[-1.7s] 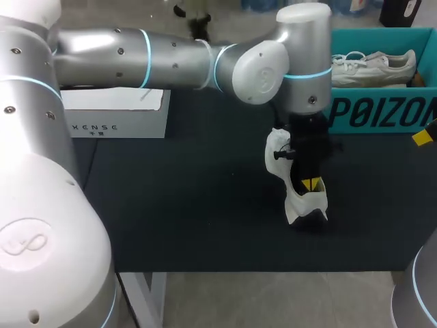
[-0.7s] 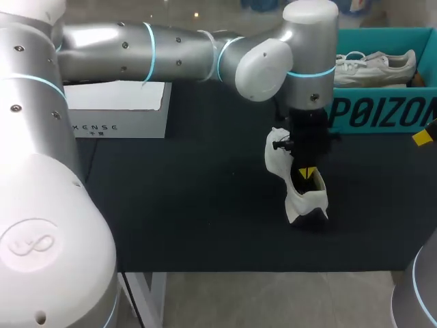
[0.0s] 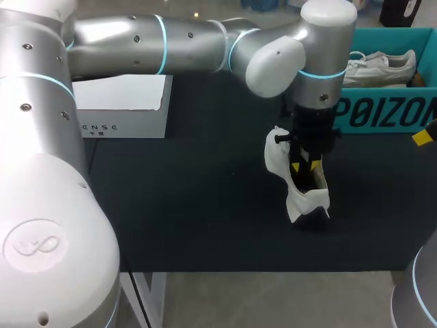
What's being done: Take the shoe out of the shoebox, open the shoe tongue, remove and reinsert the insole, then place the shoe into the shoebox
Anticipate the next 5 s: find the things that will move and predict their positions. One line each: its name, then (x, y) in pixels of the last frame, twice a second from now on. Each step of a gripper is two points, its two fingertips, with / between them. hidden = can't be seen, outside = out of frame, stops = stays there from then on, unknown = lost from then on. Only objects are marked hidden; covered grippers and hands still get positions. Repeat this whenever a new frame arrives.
left gripper: (297, 172)/(312, 170) (286, 175)/(322, 169) (284, 154)/(323, 146) (283, 148)/(306, 141) (296, 166)/(299, 165) (301, 169)/(304, 167) (289, 168)/(311, 159) (282, 181)/(313, 165) (286, 195)/(308, 176) (295, 200)/(307, 176) (307, 208)/(305, 180)

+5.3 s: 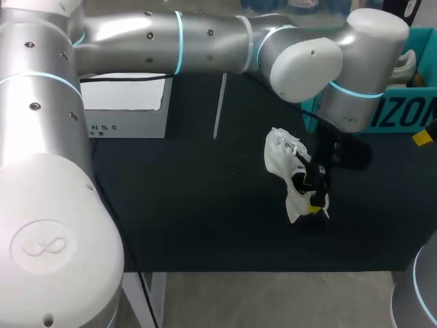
white sneaker with black markings: (296, 177) (296, 177) (296, 177) (296, 177) (293, 176) (271, 158) (255, 146) (249, 143) (236, 138) (193, 120) (154, 102)
left gripper: (313, 213)/(305, 182) (313, 215)/(301, 184) (320, 219)/(306, 187) (320, 215)/(306, 190) (318, 208)/(315, 202) (282, 192)/(280, 186) (258, 181)/(257, 175) (251, 179)/(250, 173) (234, 173)/(234, 168) (177, 152)/(179, 148) (120, 127)/(123, 124)

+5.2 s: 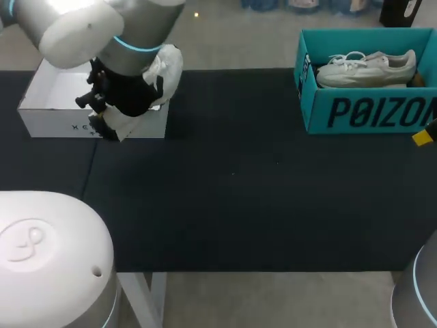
white sneaker with black markings: (139, 94) (135, 78) (133, 75) (114, 70) (82, 75) (81, 73) (91, 76) (94, 88) (95, 97) (95, 103) (95, 104)
left gripper: (98, 116)/(101, 113) (90, 108)/(94, 105) (84, 104)/(87, 101) (52, 82)/(56, 80) (16, 62)/(20, 62) (17, 52)/(21, 52) (30, 57)/(34, 58) (34, 72)/(38, 72) (35, 86)/(39, 86) (35, 94)/(45, 95) (41, 92)/(64, 94)

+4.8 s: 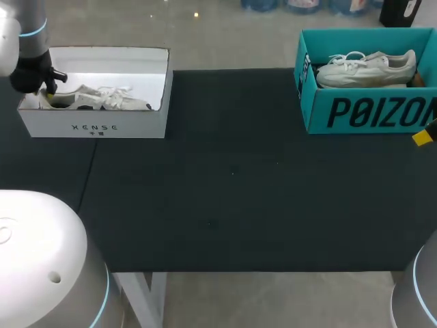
left gripper: (34, 96)/(51, 98) (52, 88)/(82, 89) (70, 80)/(113, 80) (78, 77)/(126, 76) stops
right gripper: (415, 141)/(426, 126) (415, 141)/(426, 126) (415, 141)/(426, 126) (415, 141)/(426, 126) (415, 141)/(426, 126) (415, 141)/(426, 126) (421, 119)/(433, 108) (394, 90)/(414, 86) (377, 75)/(404, 74) (364, 65)/(399, 64) (374, 61)/(409, 59)

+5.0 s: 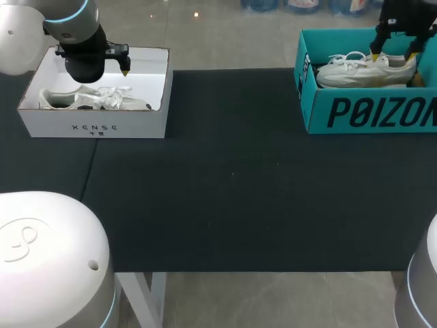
white sneaker with looped laces: (367, 73) (367, 73) (367, 73) (367, 73) (367, 73) (368, 73) (370, 70) (375, 65) (382, 62) (389, 59) (383, 79)
right gripper: (374, 61)/(409, 59) (387, 54)/(421, 54) (393, 56)/(426, 56) (396, 58)/(429, 58) (397, 60)/(429, 59) (406, 61)/(423, 60) (415, 58)/(421, 58) (419, 55)/(425, 55) outside outside outside

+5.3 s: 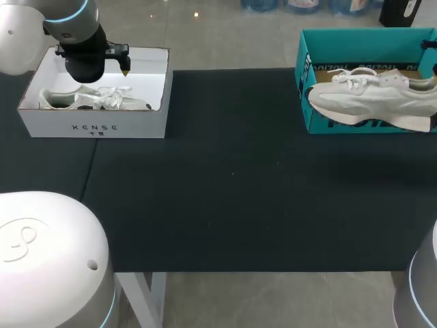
white sneaker with looped laces: (375, 100) (335, 124) (329, 126) (320, 138) (284, 164) (268, 174) (266, 179) stops
right gripper: (434, 82)/(436, 83) (395, 110)/(403, 112) (390, 116)/(398, 117) (382, 129)/(389, 130) (343, 154)/(350, 155) (323, 162)/(330, 162) (320, 168)/(327, 169) (315, 169)/(330, 170) (308, 158)/(341, 156) (311, 149)/(351, 143) (314, 150)/(351, 143)

